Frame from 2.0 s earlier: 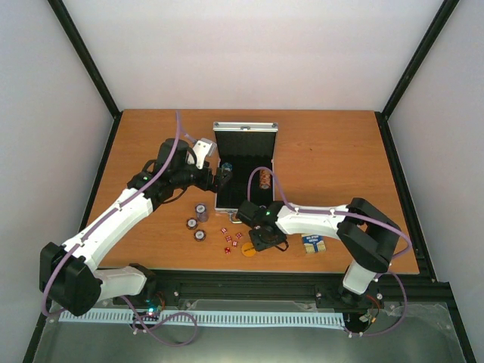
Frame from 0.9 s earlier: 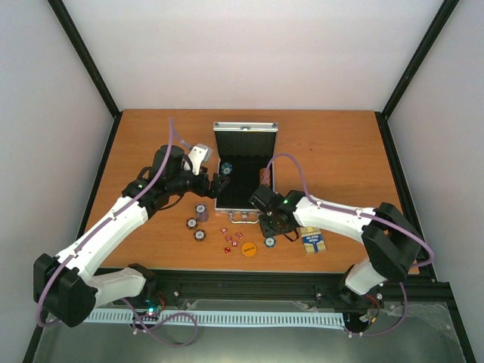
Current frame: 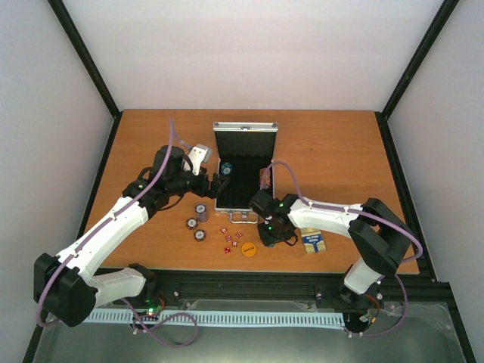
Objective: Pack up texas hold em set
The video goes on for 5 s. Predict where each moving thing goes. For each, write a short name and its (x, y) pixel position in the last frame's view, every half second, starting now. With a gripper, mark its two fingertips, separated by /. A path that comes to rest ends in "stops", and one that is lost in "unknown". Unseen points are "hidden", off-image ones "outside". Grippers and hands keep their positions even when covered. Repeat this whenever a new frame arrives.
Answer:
robot's right gripper: (265, 240)/(275, 238) (264, 241)/(275, 239) (259, 243)/(277, 238) (262, 247)/(279, 241) (260, 244)/(277, 238) (261, 244)/(275, 239) (261, 244)/(277, 238) (262, 244)/(276, 239) (266, 243)/(276, 239) (268, 242)/(279, 238) (271, 233)/(282, 230)

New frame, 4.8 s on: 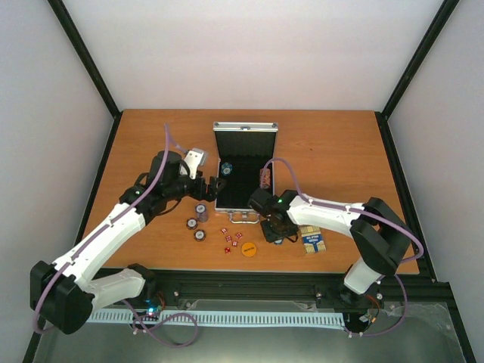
robot's left gripper: (203, 173)/(225, 182) (207, 185)/(227, 194) (219, 189)/(237, 199) (223, 189)/(242, 200) (227, 176)/(248, 185) (229, 170)/(250, 178) (226, 163)/(247, 168) (224, 157)/(245, 162) (219, 151)/(242, 158) (220, 149)/(242, 159) (214, 146)/(236, 168)
robot's right gripper: (272, 236)/(283, 232) (269, 223)/(280, 220) (257, 197)/(268, 195) (247, 176)/(258, 176) (240, 176)/(251, 177) (235, 171)/(246, 172) (233, 164)/(243, 165) (231, 158)/(241, 160) (229, 153)/(239, 155) (230, 153)/(240, 154) (236, 166)/(246, 168)

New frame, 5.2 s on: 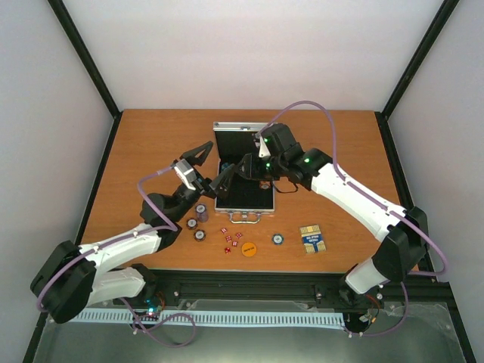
short blue chip stack: hidden hidden hidden hidden hidden hidden hidden hidden (229, 147) (229, 161) (231, 172)
robot's left gripper: (213, 143)/(235, 166) (205, 152)/(226, 175) (217, 147)/(239, 162) (219, 140)/(241, 152) (223, 137)/(243, 148) (225, 136)/(239, 142) (235, 136)/(236, 136) (236, 138)/(238, 140) (235, 149)/(237, 151) (230, 164)/(232, 166) (230, 175)/(232, 177)
robot's right gripper: (237, 169)/(247, 170) (233, 156)/(243, 158) (227, 142)/(237, 144) (226, 142)/(236, 144) (225, 142)/(235, 143) (225, 142)/(234, 143) (225, 139)/(235, 141) (225, 142)/(237, 144) (221, 145)/(245, 148) (263, 142)/(291, 146) (281, 163)/(310, 166)

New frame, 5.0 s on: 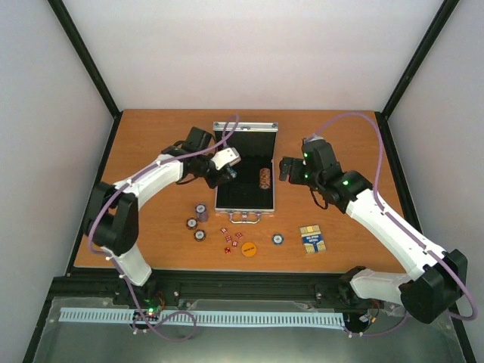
robot's left gripper: (230, 176)/(231, 178) (226, 180)/(227, 182) (224, 179)/(225, 181) (225, 182)/(226, 184) (223, 178)/(225, 183) (223, 175)/(225, 183) (220, 164)/(224, 177) (219, 162)/(225, 179) (218, 162)/(224, 179) (218, 165)/(223, 183) (217, 168)/(222, 185)
robot's right gripper: (281, 163)/(310, 167) (286, 167)/(314, 172) (288, 169)/(316, 174) (290, 171)/(317, 176) (290, 174)/(317, 180) (290, 177)/(317, 182) (289, 179)/(315, 183) stops

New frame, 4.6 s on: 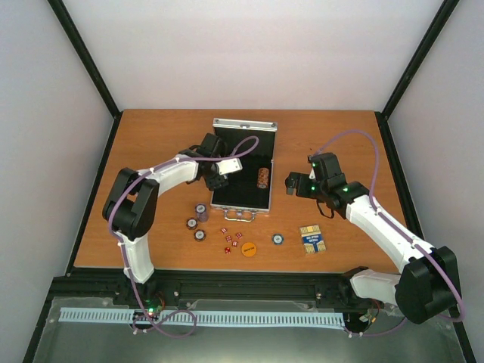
robot's left gripper: (217, 166)/(223, 183) (217, 166)/(223, 183) (217, 157)/(223, 173) (215, 158)/(224, 179) (214, 153)/(224, 176) (213, 152)/(223, 174) (210, 148)/(221, 170) (209, 145)/(220, 166) (211, 143)/(225, 165) (205, 138)/(226, 157) (194, 137)/(221, 148)
robot's right gripper: (287, 181)/(313, 185) (287, 181)/(313, 186) (287, 183)/(313, 187) (287, 184)/(313, 188) (287, 184)/(313, 188) (287, 186)/(314, 190) (287, 187)/(314, 191) (288, 187)/(314, 191) (287, 190)/(313, 193) (279, 215)/(306, 211) (270, 241)/(293, 233)

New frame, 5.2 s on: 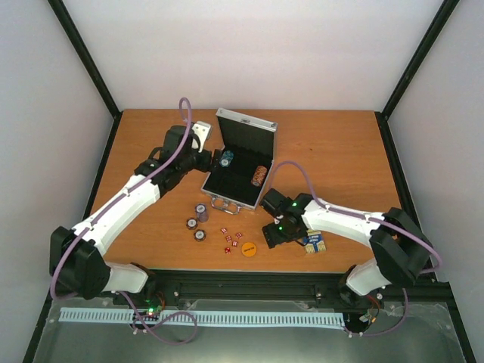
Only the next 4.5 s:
blue poker chip: hidden hidden (278, 239) hidden (223, 226) (183, 229) (157, 231) stops
robot's left gripper: (194, 142)/(221, 152) (190, 140)/(217, 150) (189, 142)/(217, 151) (188, 143)/(216, 152) (190, 155)/(216, 164) (189, 168)/(214, 176) (179, 162)/(206, 163) (153, 202)/(175, 191) (152, 232)/(169, 217) (153, 235)/(169, 218)
robot's right gripper: (269, 242)/(291, 235) (271, 242)/(289, 236) (272, 239)/(283, 236) (275, 237)/(285, 234) (267, 216)/(277, 214) (255, 202)/(275, 198) (252, 205)/(279, 198) (250, 206)/(277, 197) (256, 213)/(282, 204) (257, 214)/(283, 206)

